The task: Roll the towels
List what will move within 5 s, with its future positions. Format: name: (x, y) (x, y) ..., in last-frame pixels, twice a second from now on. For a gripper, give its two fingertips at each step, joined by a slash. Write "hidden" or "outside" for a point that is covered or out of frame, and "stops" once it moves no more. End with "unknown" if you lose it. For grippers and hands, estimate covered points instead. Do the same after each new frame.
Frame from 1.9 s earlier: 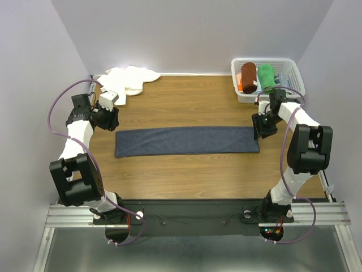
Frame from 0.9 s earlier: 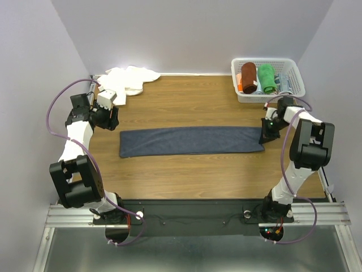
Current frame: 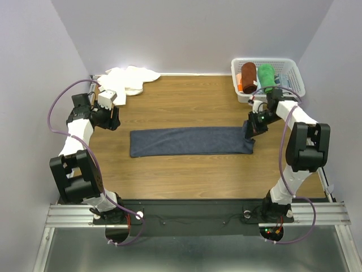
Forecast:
dark blue towel: (192, 141) (187, 141) (182, 141) (179, 142) stops
robot's left gripper: (110, 119)/(120, 123) (111, 121)/(121, 124) (111, 122)/(121, 126) (111, 122)/(121, 126) (111, 122)/(121, 126) (124, 125)/(130, 129) (129, 131)/(135, 135) stops
robot's right gripper: (245, 137)/(245, 137) (223, 140)/(223, 140) (207, 142)/(207, 142) (204, 141)/(204, 141) (195, 140)/(202, 141) (206, 134)/(208, 133) (200, 125)/(206, 122) (191, 130)/(197, 126) (191, 129)/(192, 128) (188, 128)/(192, 125) (187, 131)/(190, 128)

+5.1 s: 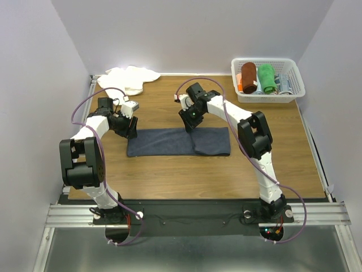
dark blue towel: (179, 142) (179, 142) (178, 141) (177, 139) (177, 139) (177, 138) (178, 134) (180, 133) (182, 133) (182, 131) (182, 129)
robot's left gripper: (130, 132)/(137, 136) (130, 132)/(137, 136) (130, 132)/(137, 136) (130, 132)/(137, 136) (130, 134)/(137, 137) (136, 143)/(137, 143) (144, 114)/(145, 114) (166, 95)/(173, 98) (167, 106)/(167, 106) (176, 114)/(176, 114) (169, 103)/(180, 109)
robot's right gripper: (187, 131)/(190, 129) (191, 131)/(191, 131) (189, 129)/(189, 129) (188, 125)/(188, 125) (184, 128)/(192, 121) (214, 130)/(215, 130) (209, 151)/(209, 151) (183, 159)/(189, 154) (196, 160)/(199, 157) (190, 165)/(193, 164) (186, 160)/(190, 158)

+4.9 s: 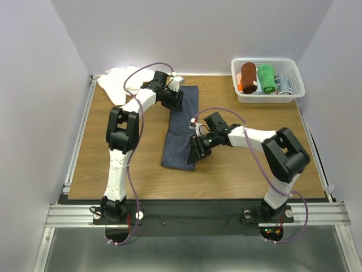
dark blue towel: (182, 129) (183, 129) (183, 130) (183, 132) (185, 135) (186, 133) (186, 129) (186, 125) (186, 124) (185, 121) (184, 121)
robot's left gripper: (174, 107)/(182, 111) (154, 108)/(161, 122) (169, 160)/(166, 171) (171, 167)/(169, 174) (174, 174)/(174, 174) (181, 164)/(181, 164) (180, 142)/(180, 142) (180, 139)/(180, 139) (177, 136)/(177, 139) (172, 132)/(172, 147) (181, 141)/(180, 155)
robot's right gripper: (186, 163)/(190, 162) (179, 148)/(183, 146) (182, 158)/(186, 156) (183, 159)/(187, 157) (187, 162)/(190, 160) (197, 132)/(204, 129) (201, 130)/(207, 128) (195, 133)/(199, 133) (191, 146)/(194, 146) (191, 143)/(194, 143) (191, 142)/(194, 141)

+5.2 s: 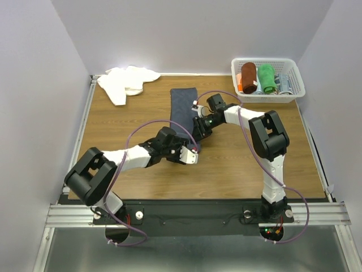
dark blue towel: (184, 121) (185, 125) (185, 129) (186, 133) (185, 134) (185, 135) (186, 139) stops
robot's left gripper: (182, 142)/(181, 153) (184, 147)/(184, 149) (186, 162)/(185, 163) (186, 162)/(186, 163) (187, 161)/(187, 162) (187, 161)/(187, 161) (185, 159)/(186, 160) (157, 133)/(161, 138) (144, 107)/(154, 125) (175, 155)/(174, 171) (182, 157)/(180, 170)
robot's right gripper: (191, 142)/(193, 141) (192, 141)/(194, 141) (213, 111)/(225, 107) (222, 126)/(234, 115) (197, 165)/(199, 152) (189, 166)/(189, 157) (189, 163)/(189, 162) (194, 174)/(194, 174) (188, 171)/(188, 170) (185, 167)/(185, 167) (185, 164)/(185, 165)

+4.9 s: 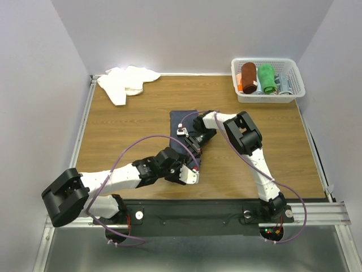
robot's left gripper: (182, 156)/(180, 171) (182, 162)/(182, 166) (182, 166)/(181, 170) (182, 163)/(181, 166) (182, 161)/(182, 163) (182, 160)/(182, 161) (180, 158)/(181, 160) (154, 136)/(157, 143) (166, 151)/(167, 168) (181, 156)/(178, 173) (181, 165)/(180, 167)
robot's right gripper: (185, 165)/(185, 165) (185, 164)/(185, 164) (191, 145)/(195, 147) (206, 129)/(214, 122) (199, 158)/(203, 143) (186, 168)/(187, 152) (188, 163)/(188, 160) (191, 171)/(191, 168) (188, 169)/(189, 167) stops

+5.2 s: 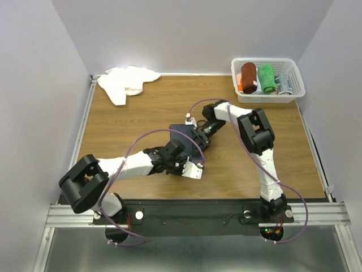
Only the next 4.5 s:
dark blue towel: (186, 146) (185, 145) (184, 145) (183, 145) (182, 149) (180, 151) (180, 152) stops
robot's left gripper: (181, 166)/(180, 169) (180, 162)/(180, 164) (180, 160)/(180, 161) (179, 159)/(179, 161) (165, 144)/(166, 152) (139, 123)/(146, 139) (172, 153)/(171, 172) (176, 164)/(175, 167) (177, 166)/(176, 168) (177, 160)/(177, 161)
robot's right gripper: (193, 156)/(195, 156) (204, 133)/(210, 125) (191, 160)/(195, 144) (186, 164)/(186, 155) (184, 164)/(184, 163) (181, 163)/(182, 162) (182, 165)/(182, 165) (183, 166)/(183, 166) (195, 136)/(201, 133) (201, 140)/(207, 129)

